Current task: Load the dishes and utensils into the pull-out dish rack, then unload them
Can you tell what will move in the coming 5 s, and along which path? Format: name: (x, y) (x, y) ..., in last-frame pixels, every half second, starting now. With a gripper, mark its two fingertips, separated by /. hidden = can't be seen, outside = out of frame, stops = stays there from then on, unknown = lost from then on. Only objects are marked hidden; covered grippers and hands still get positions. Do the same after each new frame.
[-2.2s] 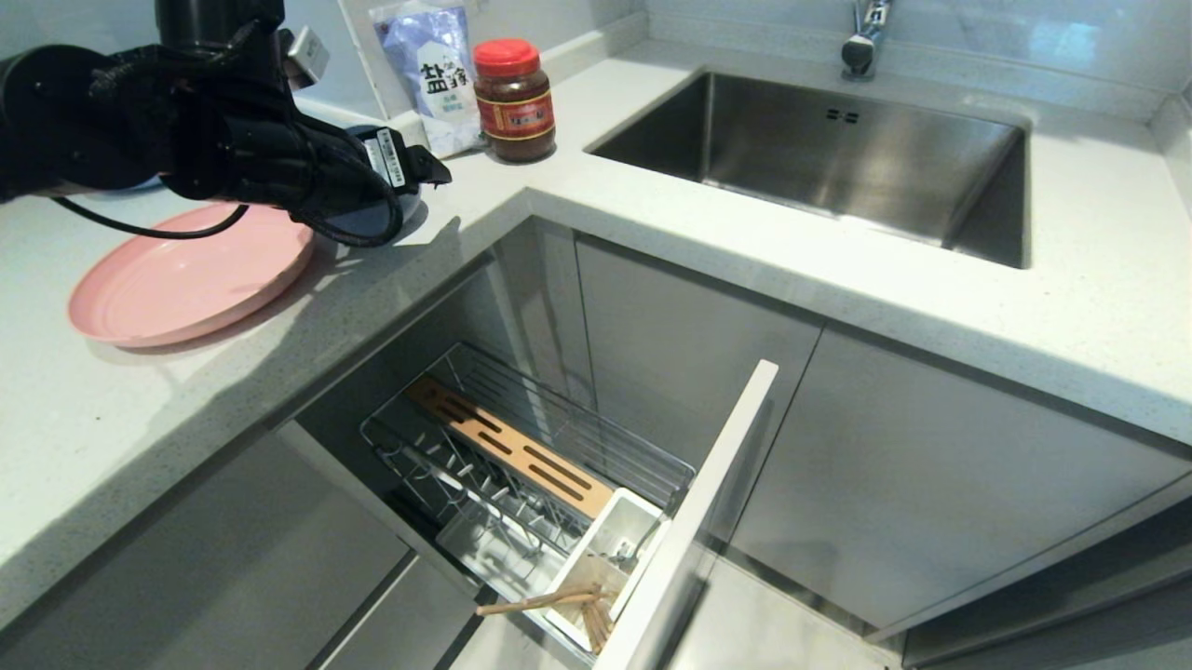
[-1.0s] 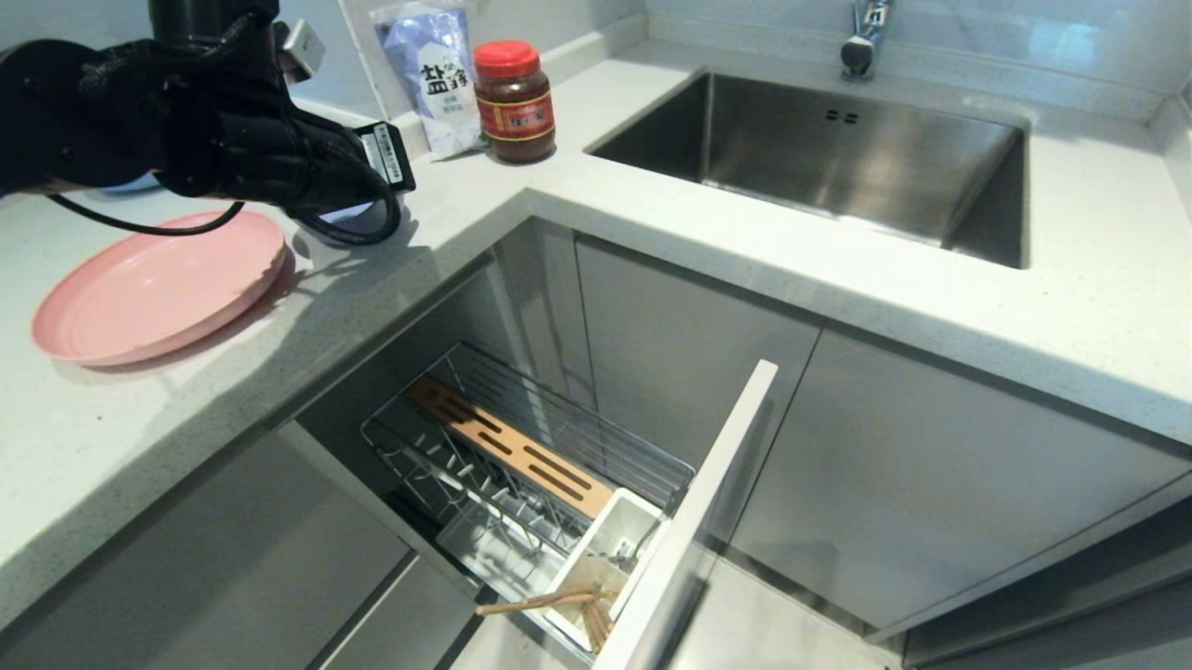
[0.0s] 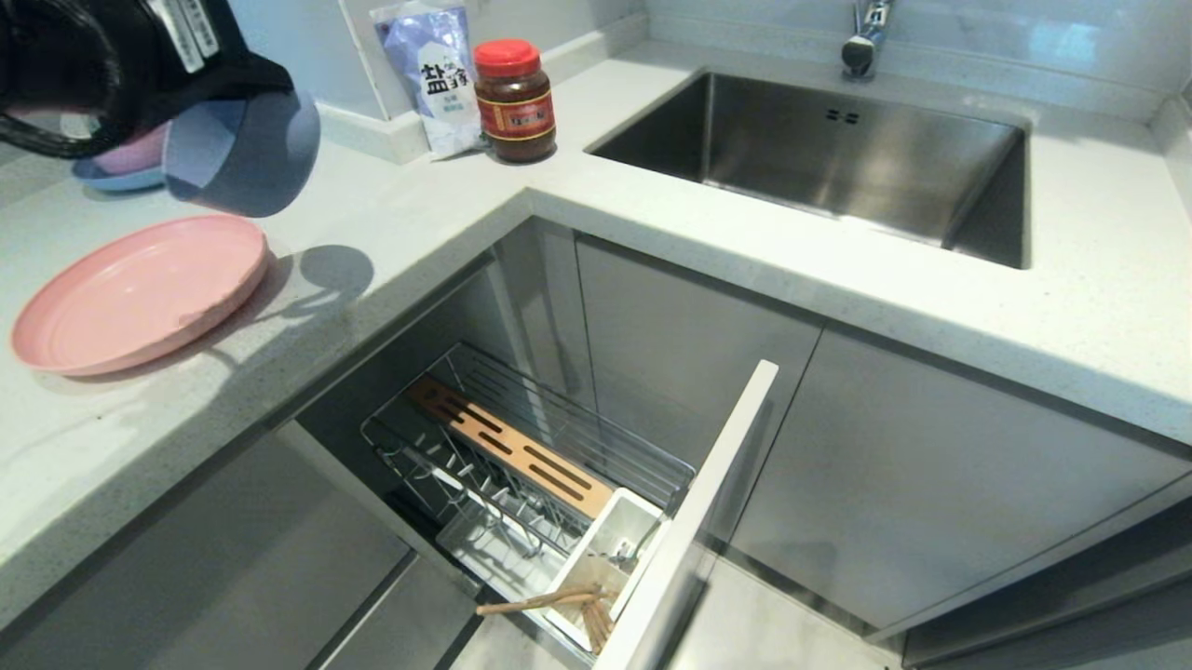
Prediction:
blue bowl: (242, 147) (250, 144) (404, 175) (499, 270) (545, 355) (580, 378) (587, 403) (592, 425) stops
robot's left gripper: (297, 84)/(300, 83) (291, 64)/(293, 63) (424, 87)/(425, 85) (509, 197)/(510, 195) (558, 304)/(559, 303) (591, 338)/(591, 337) (606, 371)/(607, 370) (600, 388)/(600, 387) (601, 396)/(602, 395) stops

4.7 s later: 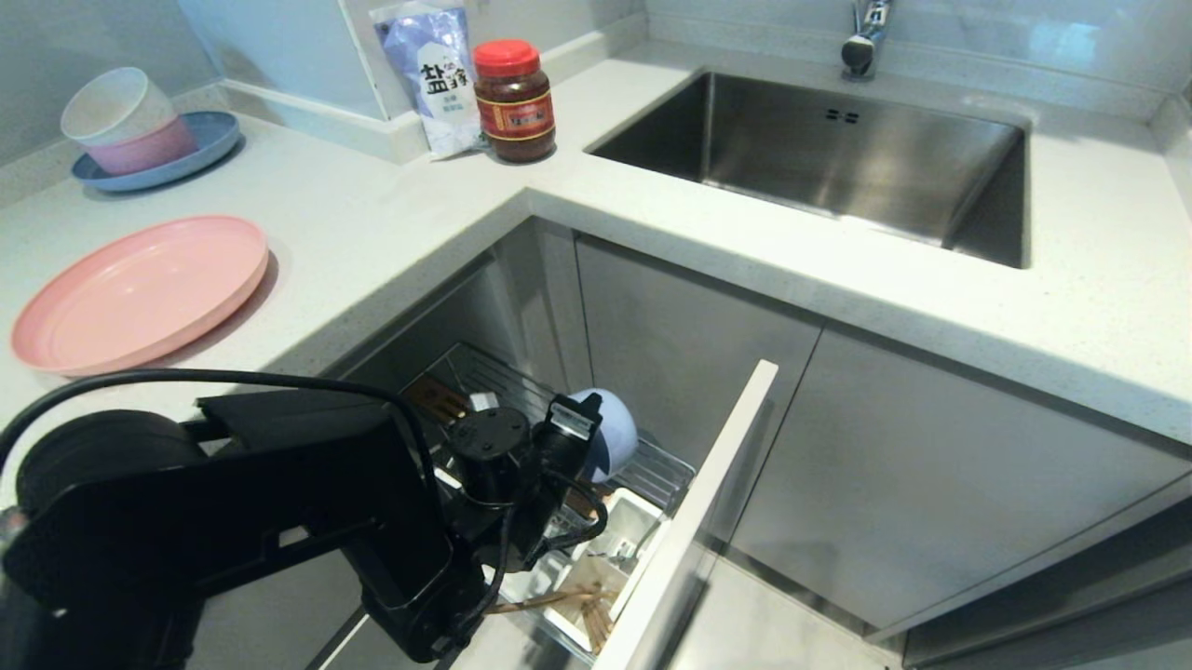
blue bowl: (594, 434) (596, 430) (590, 409) (593, 416) (596, 428) (596, 432) stops
robot's left gripper: (603, 401)/(603, 400) (605, 397)/(605, 396) (598, 375)/(598, 374) (602, 382)/(602, 381) (606, 396)/(607, 395) (607, 402)/(608, 401) (608, 408)/(609, 407) (605, 419)/(614, 399) (598, 421)/(616, 379) (591, 399)/(616, 346) (582, 394)/(609, 351)

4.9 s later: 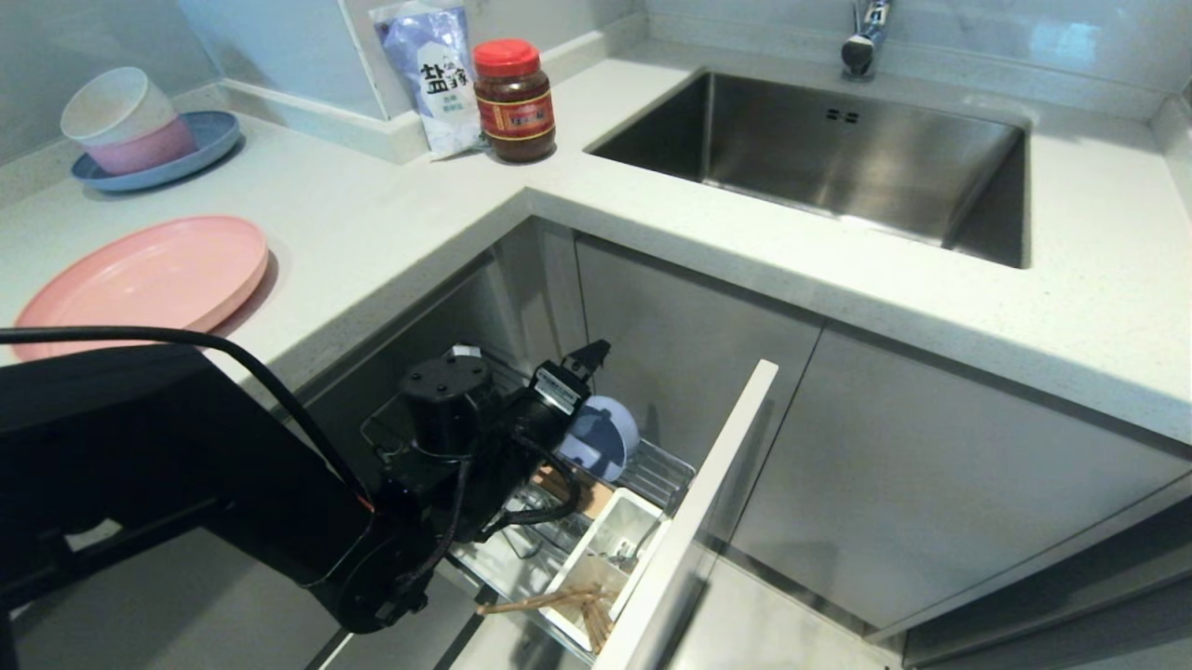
robot's left gripper: (579, 402)/(613, 349) (593, 363)/(599, 356) (600, 327)/(601, 326) (552, 273)/(554, 272) (370, 192)/(372, 191) (175, 189)/(177, 189) (140, 211)/(143, 210) (127, 236)/(212, 219) (151, 263)/(269, 241) (180, 275)/(304, 252) (185, 283)/(312, 261)

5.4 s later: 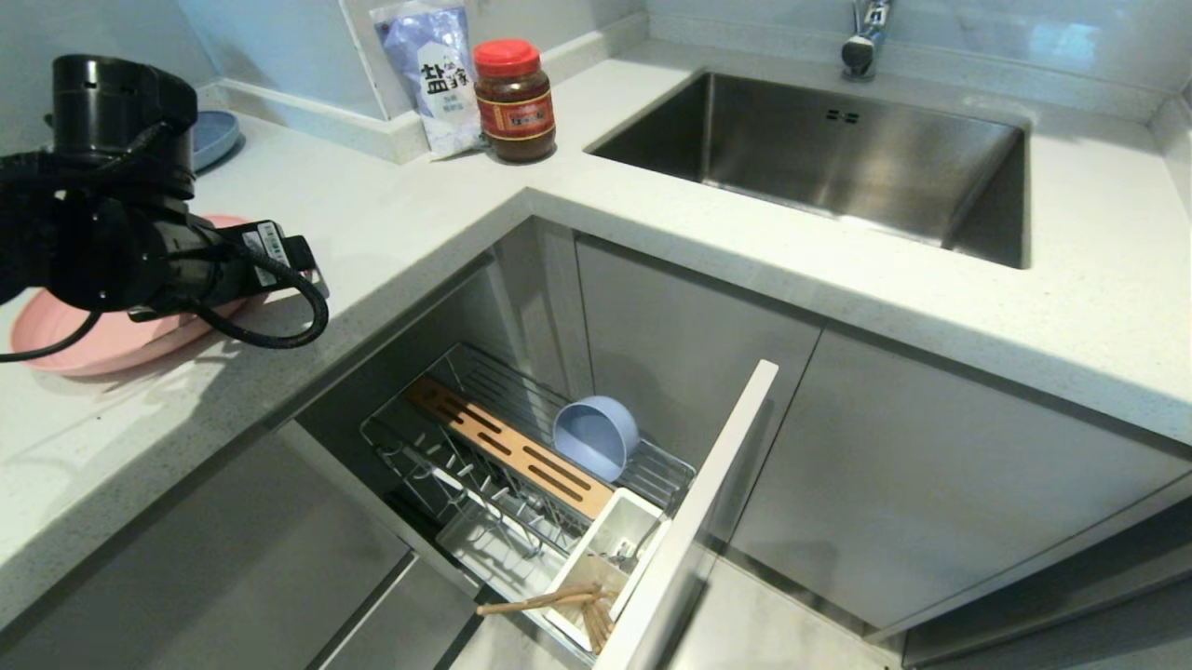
pink plate: (141, 294) (135, 297) (117, 312) (140, 278) (211, 230) (325, 205) (452, 312) (527, 432) (533, 459) (517, 472) (514, 465)
robot's left gripper: (185, 285)/(313, 262) (219, 278)/(280, 268) (244, 271)/(252, 270) (216, 230)/(223, 229) (224, 100)/(228, 98) (317, 18)/(321, 13) (485, 168)/(490, 165) (537, 307)/(540, 304) (525, 342)/(527, 339) (506, 374)/(507, 371) (499, 369)/(500, 366)

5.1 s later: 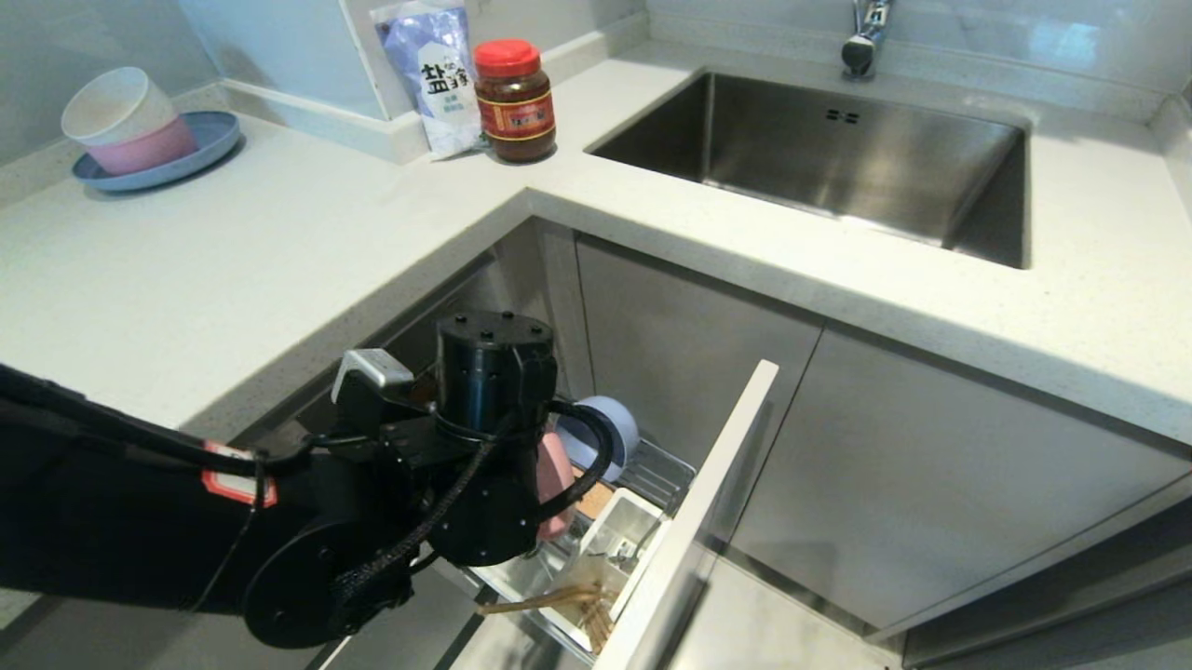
robot's left gripper: (500, 370)/(501, 367) (508, 377)/(509, 374) (508, 383)/(509, 380) (509, 393)/(510, 390) (506, 405)/(507, 403) (508, 415)/(509, 413) (507, 420)/(508, 417) (497, 441)/(522, 393) (490, 462)/(532, 395) (472, 466)/(531, 387) (476, 446)/(518, 397)

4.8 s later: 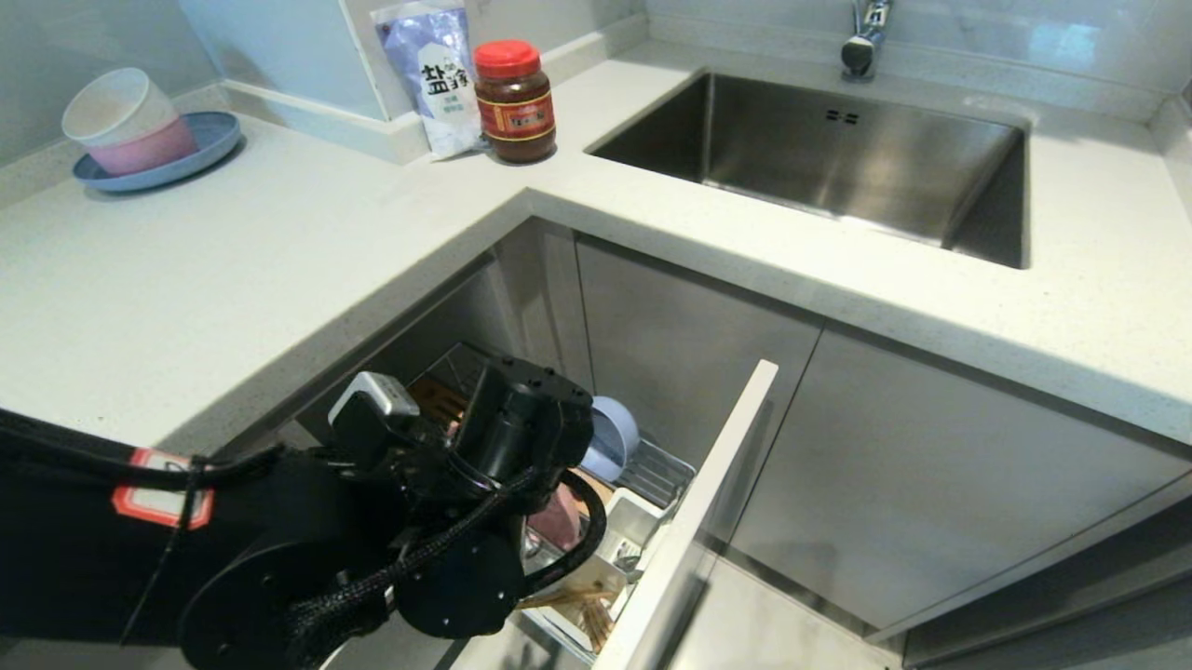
robot's left gripper: (470, 460)/(527, 390) (487, 403)/(490, 399) (416, 328)/(418, 326) (178, 239)/(180, 238) outside outside outside outside outside stops

